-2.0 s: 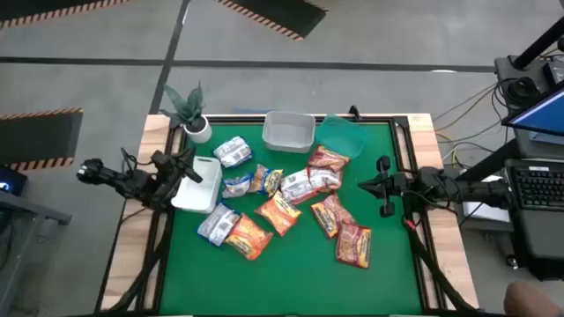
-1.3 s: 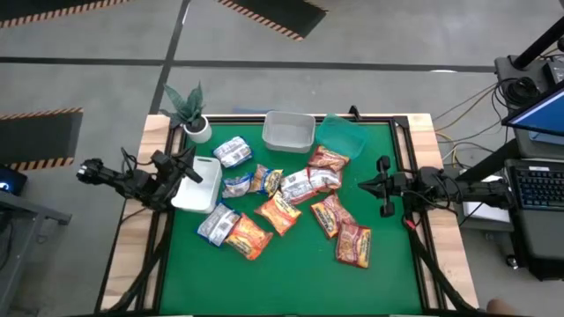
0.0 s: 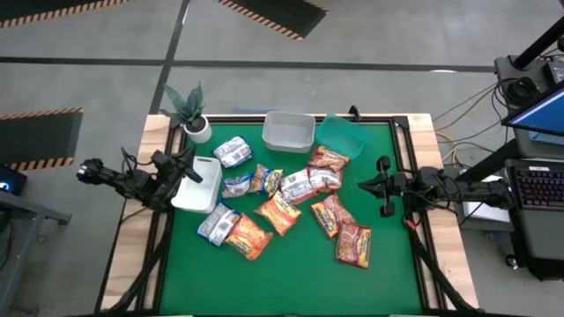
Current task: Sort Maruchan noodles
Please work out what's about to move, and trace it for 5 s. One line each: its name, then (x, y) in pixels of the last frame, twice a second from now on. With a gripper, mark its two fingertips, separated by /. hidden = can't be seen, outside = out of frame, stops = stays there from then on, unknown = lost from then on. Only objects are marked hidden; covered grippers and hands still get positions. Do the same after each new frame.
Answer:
robot's left gripper: (195, 146)/(195, 146) (195, 146)/(195, 146) (195, 146)/(195, 146) (195, 146)/(195, 146) (195, 146)/(195, 146) (195, 146)/(195, 146) (195, 146)/(195, 146) (198, 147)/(198, 147) (191, 145)/(191, 145) (207, 152)/(207, 152) (221, 156)/(221, 156)
robot's right gripper: (354, 188)/(354, 188) (354, 188)/(354, 188) (354, 188)/(354, 188) (354, 188)/(354, 188) (354, 188)/(354, 188) (354, 188)/(354, 188) (354, 188)/(354, 188) (354, 185)/(354, 185) (360, 163)/(360, 163) (367, 151)/(367, 151) (363, 147)/(363, 147)

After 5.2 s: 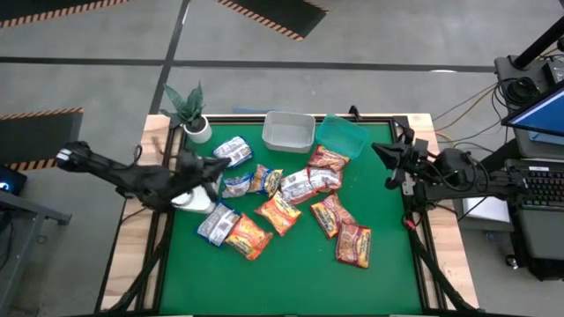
blue and white noodle packet: (237, 186) (237, 186) (237, 186) (237, 186) (237, 186) (238, 182) (227, 167) (206, 156) (204, 168) (201, 180) (203, 180)
robot's left gripper: (232, 160)/(232, 160) (230, 161)/(236, 172) (242, 175)/(245, 189) (243, 174)/(245, 187) (238, 178)/(240, 189) (241, 180)/(242, 183) (228, 163)/(229, 165) (198, 148)/(199, 149) (191, 160)/(193, 161) (205, 169)/(207, 170) (207, 172)/(212, 174)

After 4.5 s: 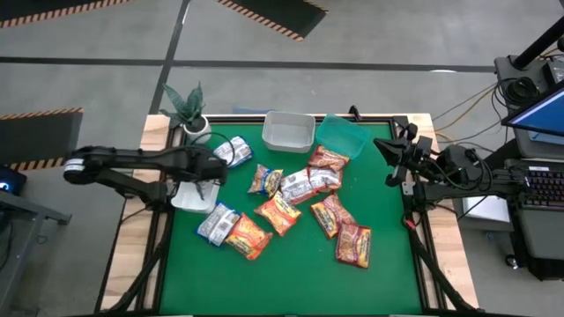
robot's left gripper: (205, 169)/(207, 170) (207, 172)/(212, 174) (213, 164)/(219, 169) (258, 183)/(257, 190) (262, 177)/(263, 184) (273, 180)/(274, 187) (280, 181)/(281, 188) (287, 183)/(288, 190) (289, 187)/(290, 194) (281, 189)/(282, 196) (276, 190)/(277, 195)
robot's right gripper: (361, 144)/(361, 144) (361, 144)/(361, 144) (362, 144)/(362, 144) (357, 148)/(357, 148) (341, 156)/(341, 156) (325, 158)/(325, 158) (318, 178)/(318, 178) (309, 173)/(311, 173) (300, 179)/(307, 173) (298, 182)/(308, 174) (295, 184)/(306, 176)

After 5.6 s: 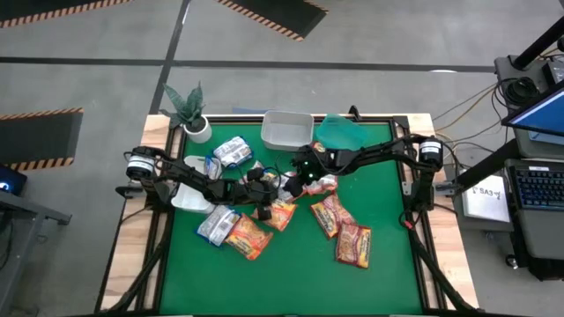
red and white noodle packet: (289, 187) (288, 186) (289, 178) (300, 159) (320, 134) (337, 127) (347, 127) (347, 133) (347, 139) (347, 144) (347, 149)
robot's left gripper: (277, 191)/(278, 195) (277, 190)/(278, 194) (274, 177)/(275, 181) (267, 165)/(268, 170) (253, 146)/(255, 151) (244, 135)/(247, 139) stops
robot's right gripper: (282, 191)/(289, 182) (284, 189)/(285, 187) (287, 180)/(288, 179) (303, 160)/(304, 159) (322, 135)/(324, 134) (341, 121)/(342, 119) (343, 132)/(343, 130) (342, 135)/(342, 133) (344, 141)/(344, 140) (342, 147)/(343, 141) (340, 156)/(342, 149)

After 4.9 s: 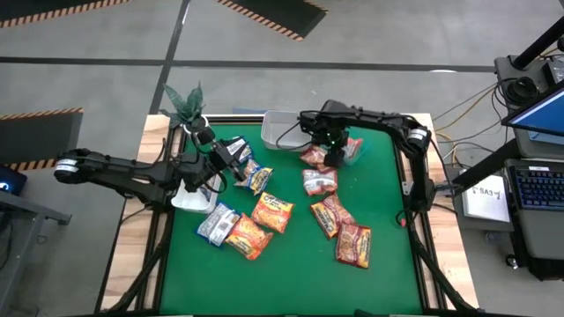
robot's left gripper: (244, 136)/(247, 141) (244, 136)/(247, 141) (244, 137)/(247, 141) (247, 158)/(249, 162) (251, 175)/(253, 184) (251, 172)/(256, 183) (260, 172)/(263, 181) (273, 172)/(275, 181) (268, 158)/(270, 167) (263, 150)/(266, 160) (264, 152)/(267, 162)
robot's right gripper: (340, 156)/(342, 149) (337, 159)/(341, 153) (334, 160)/(338, 154) (334, 144)/(339, 138) (317, 149)/(322, 143) (310, 162)/(314, 157) (313, 168)/(317, 163) (314, 172)/(318, 169) (312, 167)/(317, 163) (311, 164)/(317, 158) (308, 168)/(315, 161)

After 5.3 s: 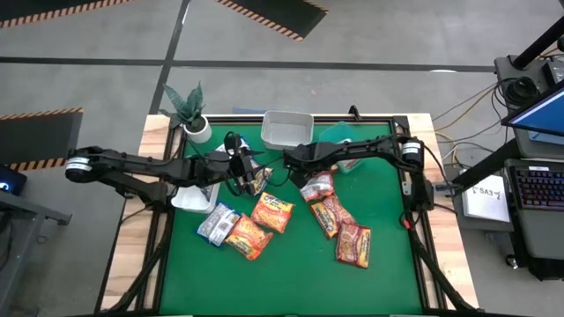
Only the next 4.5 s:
red and white noodle packet: (316, 186) (314, 191) (308, 201) stops
dark red noodle packet: (316, 163) (309, 170) (286, 179) (284, 179) (284, 179) (284, 179) (285, 180) (283, 179) stops
robot's left gripper: (264, 152)/(267, 162) (264, 153)/(268, 162) (268, 167)/(269, 177) (263, 173)/(265, 182) (265, 175)/(266, 178) (273, 185)/(273, 186) (274, 188)/(274, 188) stops
robot's right gripper: (307, 170)/(313, 164) (303, 174)/(303, 174) (284, 187)/(284, 186) (290, 188)/(296, 180) (302, 185)/(309, 176) (296, 182)/(303, 174) (294, 175)/(303, 169) (297, 181)/(310, 175) (290, 180)/(303, 175) (279, 179)/(289, 175)

